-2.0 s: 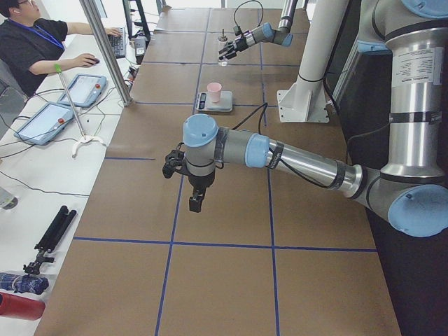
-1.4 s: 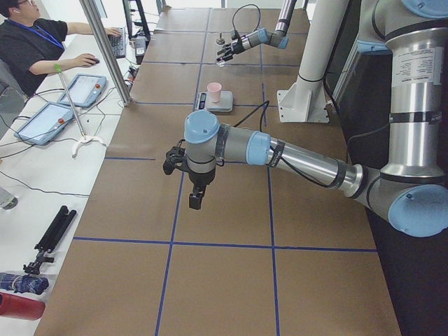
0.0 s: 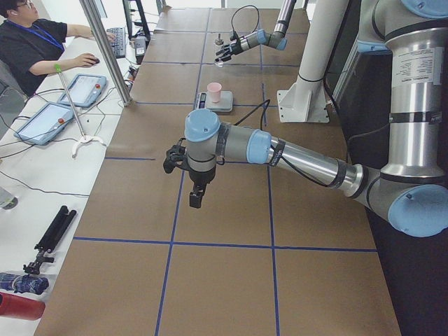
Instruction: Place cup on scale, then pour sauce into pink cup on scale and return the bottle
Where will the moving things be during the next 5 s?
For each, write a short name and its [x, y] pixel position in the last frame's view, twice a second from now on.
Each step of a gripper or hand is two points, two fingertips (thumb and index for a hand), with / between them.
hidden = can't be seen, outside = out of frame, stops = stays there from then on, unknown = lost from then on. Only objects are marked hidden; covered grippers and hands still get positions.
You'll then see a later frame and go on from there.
right gripper: [216, 61]/[216, 54] [216, 61]/[216, 54] [216, 62]/[217, 54] [217, 63]/[217, 53] [220, 63]/[219, 52] [223, 62]/[222, 52] [226, 59]/[225, 50] [231, 52]/[229, 43] [233, 46]/[230, 38] [223, 33]/[221, 26] [212, 19]/[209, 12]
hand on the right: [107, 40]/[115, 39] [58, 19]/[56, 14] [37, 10]/[31, 4] [37, 10]/[31, 4] [37, 10]/[31, 4] stops

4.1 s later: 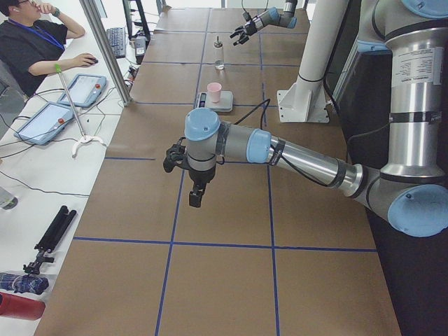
left gripper: [195, 207]/[197, 203] [195, 207]/[197, 203] [195, 207]/[197, 203] [195, 208]/[197, 204] [195, 209]/[197, 205] [195, 210]/[197, 206] [195, 211]/[197, 207] [196, 214]/[198, 210] [199, 223]/[201, 219] [203, 235]/[205, 231] [206, 242]/[208, 239]
right gripper: [233, 45]/[230, 36] [220, 30]/[218, 22] [212, 19]/[210, 12] [215, 15]/[214, 10] [218, 12]/[217, 8] [222, 9]/[223, 7] [234, 11]/[236, 10] stops
hand on the right: [38, 10]/[32, 4] [38, 10]/[32, 5] [45, 13]/[41, 8] [70, 21]/[69, 17] [94, 29]/[98, 26] [115, 35]/[122, 34] stops

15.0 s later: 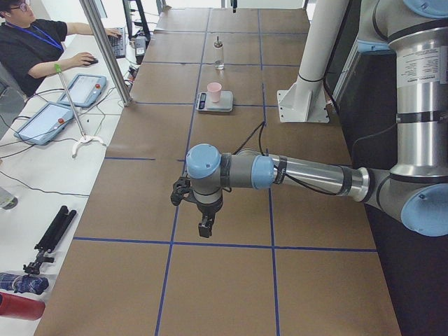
reacher tool with green handle: [76, 113] [76, 113] [76, 113] [76, 113] [76, 113] [76, 113] [61, 91] [37, 54] [17, 20] [80, 37] [143, 54]
left gripper: [204, 237]/[206, 234] [205, 237]/[207, 234] [205, 237]/[207, 233] [205, 237]/[207, 233] [205, 240]/[207, 236] [205, 244]/[207, 240] [204, 246]/[206, 243] [204, 249]/[206, 245] [204, 250]/[206, 247] [204, 247]/[206, 244] [204, 244]/[206, 241]
hand on the left: [87, 56]/[94, 57] [87, 56]/[94, 57] [87, 56]/[94, 57] [87, 56]/[94, 57] [76, 52]/[82, 54] [64, 48]/[68, 51] [54, 49]/[58, 52] [46, 54]/[52, 55] [39, 57]/[47, 58] [65, 57]/[72, 59] [90, 57]/[97, 61]

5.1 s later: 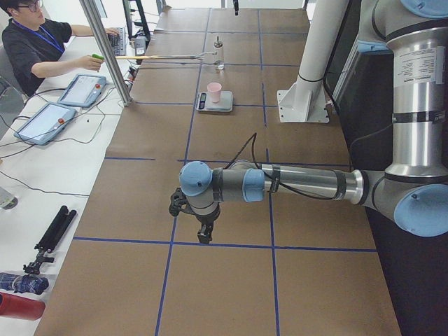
clear glass sauce bottle: [219, 55] [217, 55] [214, 55] [212, 55] stops
reacher tool with green handle: [157, 57] [158, 59] [160, 61] [160, 62] [150, 61] [141, 60] [101, 47] [57, 32] [15, 18] stops
hand on the left: [96, 57]/[103, 61] [97, 58]/[104, 62] [98, 58]/[104, 62] [97, 59]/[104, 63] [89, 57]/[96, 62] [81, 56]/[88, 60] [64, 54]/[71, 58] [46, 51]/[52, 55] [29, 49]/[34, 52] stops

